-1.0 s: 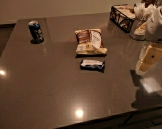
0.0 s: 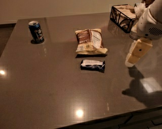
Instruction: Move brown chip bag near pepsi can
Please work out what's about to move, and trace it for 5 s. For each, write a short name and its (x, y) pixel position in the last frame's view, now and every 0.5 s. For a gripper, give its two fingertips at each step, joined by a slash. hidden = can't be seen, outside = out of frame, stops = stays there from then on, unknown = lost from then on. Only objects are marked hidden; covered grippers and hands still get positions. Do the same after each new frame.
brown chip bag: (90, 42) (90, 42) (90, 42) (90, 42) (90, 42) (90, 42) (89, 42) (85, 38) (76, 37) (68, 36) (62, 35)
robot gripper: (129, 65)/(131, 31) (116, 57)/(124, 28) (104, 52)/(115, 27) (94, 52)/(106, 30) (85, 51)/(97, 32) (81, 49)/(93, 33) (81, 47)/(89, 39) (81, 42)/(85, 38) (74, 38)/(76, 37) (66, 37)/(68, 35) (61, 36)/(63, 35)

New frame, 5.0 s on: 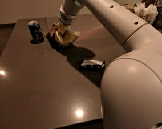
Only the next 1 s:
robot gripper: (61, 36)/(63, 35) (58, 37)/(61, 34) (55, 40)/(63, 32)

